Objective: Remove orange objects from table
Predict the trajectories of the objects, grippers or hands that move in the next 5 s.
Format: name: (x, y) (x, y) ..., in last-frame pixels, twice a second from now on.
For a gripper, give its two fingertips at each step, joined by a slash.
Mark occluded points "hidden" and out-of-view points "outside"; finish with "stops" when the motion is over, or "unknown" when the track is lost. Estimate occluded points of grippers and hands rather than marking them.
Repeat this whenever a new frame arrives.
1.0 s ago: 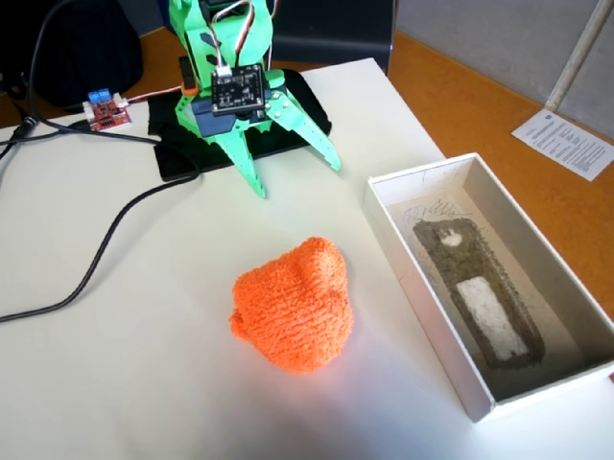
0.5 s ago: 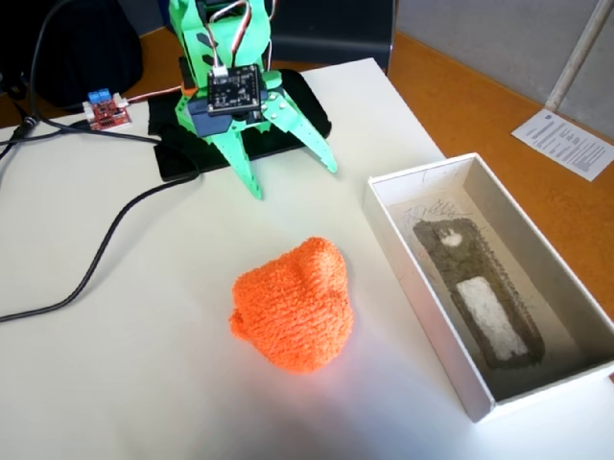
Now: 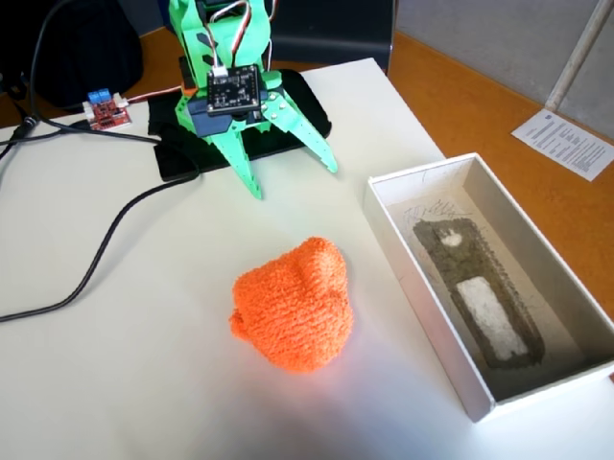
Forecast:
fuzzy orange sock ball: (294, 306) (294, 306) (294, 306) (294, 306) (294, 306) (294, 306) (294, 306) (251, 321) (470, 109) (463, 149) (446, 187)
green gripper: (259, 198)/(335, 172) (261, 198)/(336, 171) (257, 199)/(333, 173) (260, 201)/(339, 168) (274, 212)/(398, 169) (237, 266)/(387, 228) (229, 297)/(358, 269) (230, 303)/(273, 303) (370, 114)/(429, 74) (396, 148)/(441, 123) (402, 183)/(440, 169)

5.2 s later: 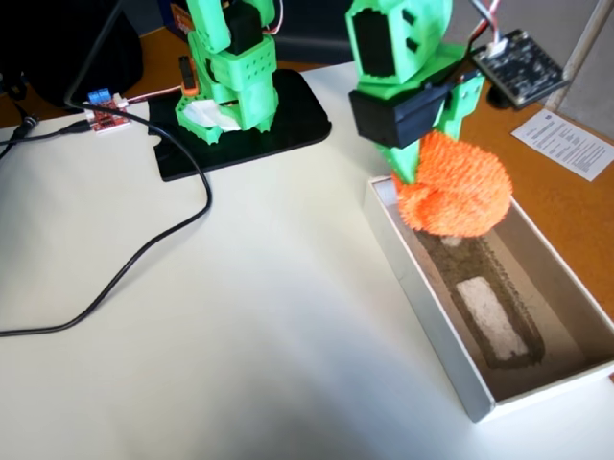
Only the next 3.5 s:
fuzzy orange sock ball: (452, 185) (459, 190) (516, 117) (588, 22) (574, 50) hidden hidden hidden
green gripper: (408, 183)/(445, 168) (413, 189)/(449, 172) (416, 194)/(451, 175) outside outside outside (310, 219)/(367, 194) (258, 203)/(303, 195)

